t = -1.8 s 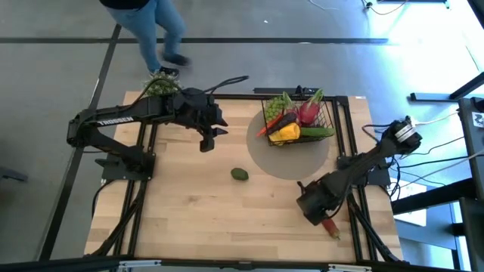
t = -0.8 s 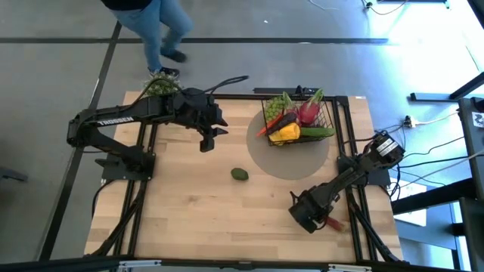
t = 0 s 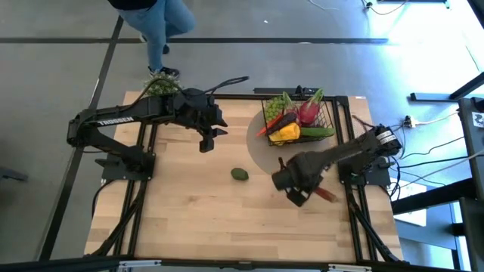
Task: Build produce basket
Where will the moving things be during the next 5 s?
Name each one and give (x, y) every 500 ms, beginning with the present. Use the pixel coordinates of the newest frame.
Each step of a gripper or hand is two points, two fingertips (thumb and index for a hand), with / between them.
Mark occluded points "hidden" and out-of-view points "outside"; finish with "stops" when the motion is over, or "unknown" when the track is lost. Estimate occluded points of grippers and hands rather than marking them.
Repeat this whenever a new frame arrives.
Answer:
red root vegetable: (323, 193) (306, 141) (316, 115) (318, 119) (316, 122) (315, 122) hidden (315, 122) stops
robot's left gripper: (228, 126)/(228, 132) (227, 126)/(227, 132) (227, 126)/(227, 132) (226, 120)/(227, 125) (225, 118)/(226, 124) (222, 128)/(222, 134) (230, 150)/(229, 155) (232, 162)/(230, 166) (231, 163)/(230, 168) (236, 160)/(233, 171) (242, 165)/(238, 177)
robot's right gripper: (312, 191)/(314, 189) (292, 141)/(293, 139) (307, 106)/(308, 104) (309, 118)/(310, 116) (306, 121)/(309, 117) (302, 115)/(306, 111) (295, 137)/(296, 131) (288, 142)/(290, 136) (281, 140)/(283, 133) stops

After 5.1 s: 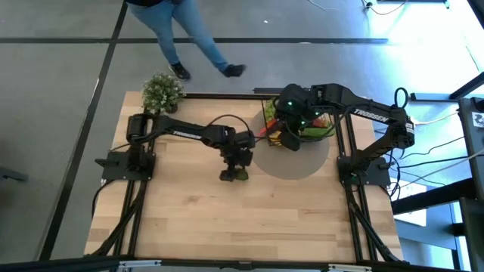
green avocado: (240, 175) (240, 175) hidden hidden (246, 128) (269, 115) (274, 122) (274, 122) (274, 125) (274, 127) (277, 134)
hand of person in white shirt on the right: outside outside outside outside outside outside outside outside outside (82, 131)/(85, 137) (81, 104)/(83, 108)
robot's left gripper: (243, 166)/(239, 178) (243, 170)/(239, 182) (241, 168)/(239, 175) (237, 155)/(236, 162) (244, 127)/(245, 135) (271, 113)/(273, 119) (276, 122)/(279, 128) (275, 120)/(279, 126) (275, 118)/(279, 125) (275, 120)/(279, 126) (277, 123)/(281, 130)
robot's right gripper: (278, 138)/(279, 132) (276, 137)/(278, 131) (276, 137)/(277, 131) (275, 136)/(276, 130) (274, 136)/(274, 130) (287, 119)/(288, 112) stops

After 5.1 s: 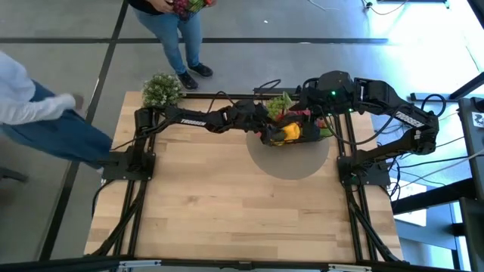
wire basket with artichoke, purple grapes and peppers: (189, 2) (188, 4) (190, 4) (192, 4) (193, 3) (197, 1) (204, 1) (210, 0) (212, 0) (207, 0) (203, 1)
hand of person in black top on the left: (171, 1)/(173, 8) (168, 3)/(171, 11) (170, 4)/(173, 11) (172, 4)/(174, 12) (174, 2)/(176, 10) (180, 0)/(183, 6) (187, 0)/(190, 3) (192, 0)/(195, 2) outside outside outside
hand of person in black top on the right: (212, 1)/(209, 7) (213, 4)/(209, 11) (214, 3)/(211, 11) (215, 3)/(212, 10) (215, 2)/(212, 8) (220, 0)/(217, 5) (226, 0)/(223, 4) (232, 0)/(229, 3) (234, 1)/(231, 5) (230, 3)/(227, 8) (225, 6)/(221, 12)
hand of person in white shirt on the left: outside (85, 79)/(92, 77) (91, 64)/(97, 65) (98, 50)/(103, 53) outside outside (88, 24)/(84, 20) outside outside outside outside
hand of person in white shirt on the right: (80, 97)/(83, 101) (78, 37)/(82, 25) (85, 33)/(91, 28) (93, 29)/(100, 31) (143, 30)/(151, 33) (131, 29)/(137, 33) (102, 23)/(105, 28) (121, 30)/(124, 35) (168, 46)/(173, 51) (161, 46)/(168, 52) (160, 48)/(166, 52)
robot's left gripper: (276, 122)/(281, 130) (277, 115)/(280, 127) (262, 106)/(266, 117) (244, 112)/(245, 117) (213, 111)/(213, 111) (180, 119)/(180, 119) (154, 119)/(154, 119) (147, 124)/(147, 124) (153, 127)/(153, 127) (174, 134)/(174, 134) (191, 146)/(191, 146)
robot's right gripper: (288, 118)/(289, 111) (288, 118)/(289, 111) (288, 118)/(289, 111) (287, 118)/(289, 111) (289, 114)/(289, 113) (319, 112)/(319, 111) (333, 118)/(333, 118) (340, 129)/(340, 129) (339, 136)/(339, 136) (323, 141)/(323, 141) (308, 149)/(308, 149)

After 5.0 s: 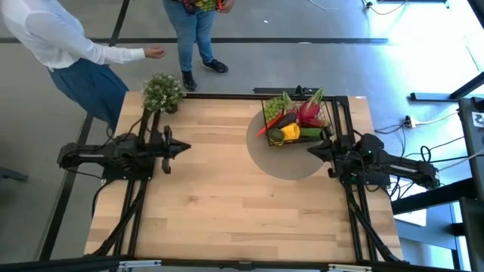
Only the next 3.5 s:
wire basket with artichoke, purple grapes and peppers: (203, 1) (202, 1) (210, 2) (209, 5) (198, 18) (193, 29) (195, 32) (200, 32)
hand of person in black top on the left: outside (179, 0)/(182, 2) (184, 0)/(187, 2) outside (171, 5)/(172, 13) (168, 13)/(165, 24) (172, 13)/(168, 23) (180, 11)/(174, 20)
hand of person in black top on the right: (225, 6)/(221, 12) (225, 5)/(221, 11) (234, 0)/(232, 4) outside (224, 5)/(223, 12) (218, 15)/(220, 25) (220, 18)/(222, 30) (228, 19)/(228, 30)
hand of person in white shirt on the right: (160, 48)/(166, 52) (159, 47)/(166, 53) (146, 66)/(150, 71) (128, 81)/(127, 87) (125, 81)/(124, 87) (124, 83)/(122, 89) (115, 67)/(115, 74) (100, 23)/(106, 29)

